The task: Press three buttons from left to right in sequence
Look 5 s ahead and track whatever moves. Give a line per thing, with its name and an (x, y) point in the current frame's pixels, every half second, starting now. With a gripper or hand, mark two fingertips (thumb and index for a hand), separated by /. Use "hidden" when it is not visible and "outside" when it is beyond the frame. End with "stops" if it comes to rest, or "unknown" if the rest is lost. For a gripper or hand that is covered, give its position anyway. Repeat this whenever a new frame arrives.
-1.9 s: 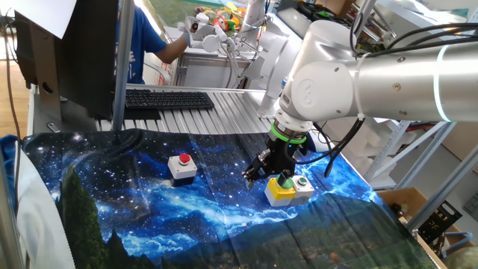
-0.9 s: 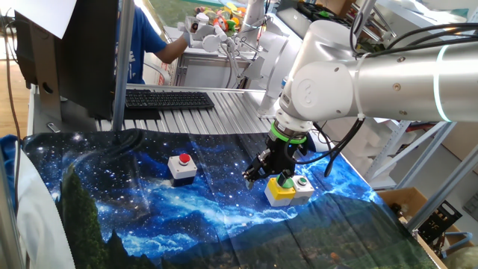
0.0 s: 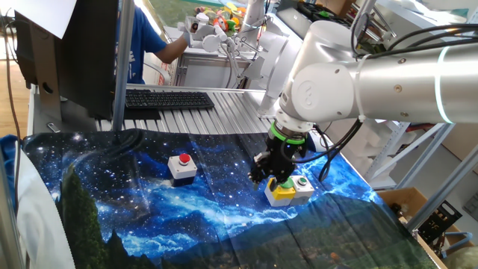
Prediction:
black robot gripper: (255, 189)/(272, 190) (259, 190)/(267, 191) (262, 190)/(264, 191) (262, 190)/(265, 191) (264, 189)/(266, 190) (265, 188)/(268, 190) (267, 188)/(269, 189) (276, 177)/(278, 179) (288, 164)/(290, 166) (298, 159)/(300, 160) (304, 159)/(306, 161)
white-gloved human hand: (188, 30)/(181, 26) (188, 30)/(181, 26) (188, 30)/(181, 26) (188, 29)/(182, 25) (189, 28)/(182, 24) (190, 26)/(183, 23) (191, 25)/(184, 22) (198, 25)/(190, 22) (204, 24)/(197, 20) (207, 23)/(200, 21) (209, 25)/(202, 23)

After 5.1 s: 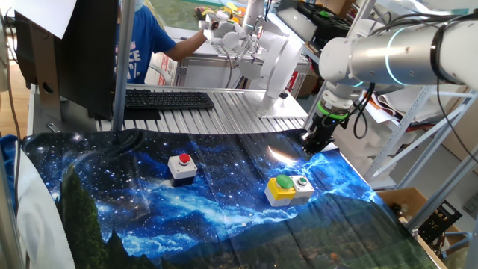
white-gloved human hand: (209, 25)/(202, 23) (209, 25)/(202, 23) (210, 29)/(203, 27) (209, 30)/(202, 28) (209, 30)/(202, 28) (210, 29)/(202, 27) (212, 21)/(205, 18) (212, 11)/(204, 8) (211, 5)/(204, 2) stops

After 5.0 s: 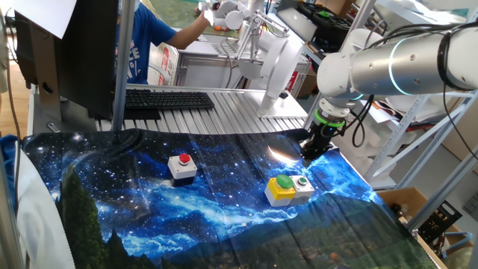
black robot gripper: (303, 166)/(305, 167) (303, 167)/(305, 169) (302, 169)/(304, 170) (301, 170)/(303, 172) (300, 171)/(302, 173) stops

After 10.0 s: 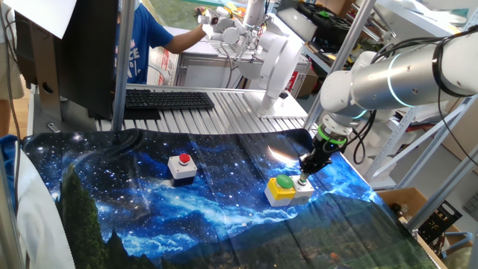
black robot gripper: (300, 180)/(302, 182) (300, 180)/(302, 182) (300, 181)/(302, 182) (300, 181)/(302, 182) (300, 181)/(302, 182) (300, 181)/(302, 183) (302, 177)/(305, 179) (305, 174)/(307, 176) (299, 173)/(301, 174) (291, 175)/(293, 176) (286, 175)/(288, 177)
white-gloved human hand: (209, 21)/(202, 18) (208, 22)/(201, 19) (208, 22)/(201, 19) (209, 23)/(201, 20) (209, 23)/(202, 20) (209, 25)/(201, 22) (211, 16)/(203, 13) (210, 14)/(202, 11) (205, 14)/(198, 11) (199, 15)/(192, 12) (196, 15)/(189, 13)

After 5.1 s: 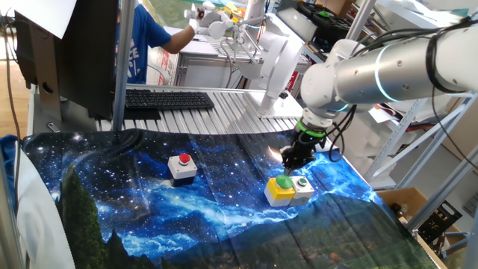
white-gloved human hand: (196, 15)/(188, 13) (196, 13)/(189, 11) (196, 12)/(189, 9) (194, 11)/(187, 9) (191, 11)/(184, 8) (189, 11)/(182, 8) (190, 11)/(182, 8) (193, 13)/(186, 10) (202, 17)/(194, 14) (210, 21)/(203, 18) (214, 22)/(206, 19)

